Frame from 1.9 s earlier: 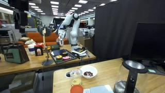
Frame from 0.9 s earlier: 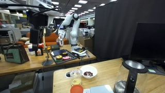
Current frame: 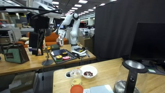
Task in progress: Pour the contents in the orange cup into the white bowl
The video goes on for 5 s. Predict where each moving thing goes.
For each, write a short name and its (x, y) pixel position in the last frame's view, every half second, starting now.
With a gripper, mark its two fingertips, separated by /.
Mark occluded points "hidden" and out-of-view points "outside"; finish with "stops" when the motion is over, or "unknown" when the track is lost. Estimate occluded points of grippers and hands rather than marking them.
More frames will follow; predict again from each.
gripper: (36, 54)/(41, 47) (38, 60)/(45, 51) (50, 84)/(61, 70) (49, 92)/(62, 78) outside/(63, 79) outside/(80, 92) outside outside outside outside outside

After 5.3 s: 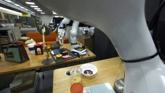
small orange cup: hidden hidden hidden hidden hidden (90, 91) (87, 82) (85, 78) (86, 74) (89, 69) (91, 64)
gripper: outside outside outside outside outside outside (81, 83)/(85, 79) (79, 79)/(83, 75) (79, 79)/(83, 75) (82, 71)/(85, 68) (87, 66)/(90, 64)

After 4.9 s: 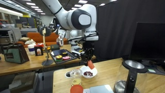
small orange cup: (90, 65) (92, 63) (93, 64) (94, 65) (95, 66) (96, 64) (95, 63) (94, 64) (93, 63) stops
gripper: (87, 66)/(89, 63) (88, 65)/(90, 63) (89, 67)/(91, 66) (92, 68)/(93, 67) (92, 68)/(93, 67) (93, 65)/(95, 65) (93, 65)/(95, 65) (92, 66)/(93, 65) (91, 66)/(93, 65) (91, 65)/(93, 64) (92, 65)/(93, 64)

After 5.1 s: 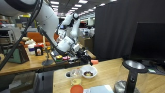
small orange cup: (94, 62) (94, 62) (94, 62) (94, 62) (95, 61) (93, 57) (82, 56) (65, 62) (58, 69) (59, 76) (61, 80)
gripper: (92, 65)/(94, 64) (92, 65)/(94, 64) (92, 64)/(94, 63) (92, 67)/(93, 65) (94, 65)/(96, 64) (92, 60)/(92, 58) (81, 56)/(81, 54) (64, 65)/(63, 62) (51, 70)/(50, 67) (59, 78)/(58, 75) (58, 80)/(57, 77)

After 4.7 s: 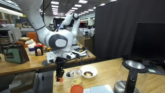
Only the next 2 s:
small orange cup: (60, 79) (62, 81) (65, 83) stops
gripper: (58, 81)/(57, 78) (59, 80)/(57, 77) (59, 82)/(56, 76) (67, 74)/(63, 69) (72, 62)/(69, 57)

